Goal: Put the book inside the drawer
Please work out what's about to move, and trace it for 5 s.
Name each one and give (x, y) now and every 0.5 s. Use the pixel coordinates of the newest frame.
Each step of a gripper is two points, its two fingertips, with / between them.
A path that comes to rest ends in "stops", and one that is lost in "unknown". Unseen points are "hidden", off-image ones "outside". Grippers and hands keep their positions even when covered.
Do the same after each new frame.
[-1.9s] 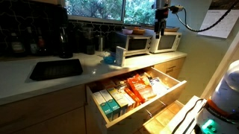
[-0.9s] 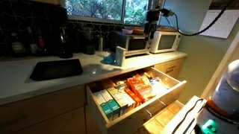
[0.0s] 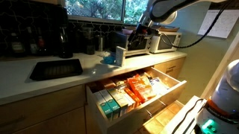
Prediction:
gripper: (136, 46)/(129, 47) (135, 48)/(129, 49) (133, 50)/(126, 51) (131, 52)/(123, 53) (130, 53)/(122, 54) (127, 54)/(122, 55) (125, 55)/(123, 56) (126, 54)/(124, 55) (128, 51)/(126, 52) (126, 53)/(124, 53) (126, 55)/(121, 56)

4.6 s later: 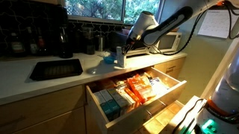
gripper: (125, 53)/(123, 54) (127, 55)/(120, 56) (128, 57)/(121, 58) (129, 58)/(122, 59) (130, 61)/(122, 62) (130, 63)/(122, 64) (127, 65)/(120, 65) (125, 63)/(120, 64) (125, 65)/(121, 66) stops

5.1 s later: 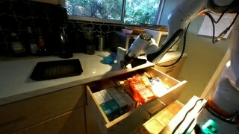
small white book-like box: (122, 57) (122, 57) (124, 58) (128, 58) (134, 61) (141, 65) (141, 68) (140, 73) (137, 79) (134, 85) (133, 88)
gripper: (125, 66)/(122, 67) (125, 66)/(122, 67) (127, 68)/(125, 69) (134, 68)/(131, 69) (145, 67)/(143, 68) (153, 70)/(152, 71) (153, 74)/(151, 76) (152, 79)/(151, 80) (151, 89)/(149, 90) (145, 91)/(143, 92) (143, 91)/(141, 92)

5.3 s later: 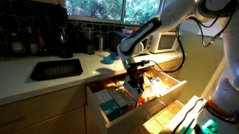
small white book-like box: (133, 88) (132, 90) (131, 92) (130, 94) stops

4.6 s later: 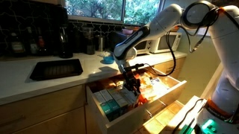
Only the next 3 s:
gripper: (140, 94)/(137, 95) (140, 94)/(138, 96) (142, 96)/(139, 98) (141, 98)/(136, 101) (138, 91)/(130, 95) (136, 81)/(128, 83) (142, 66)/(133, 69)

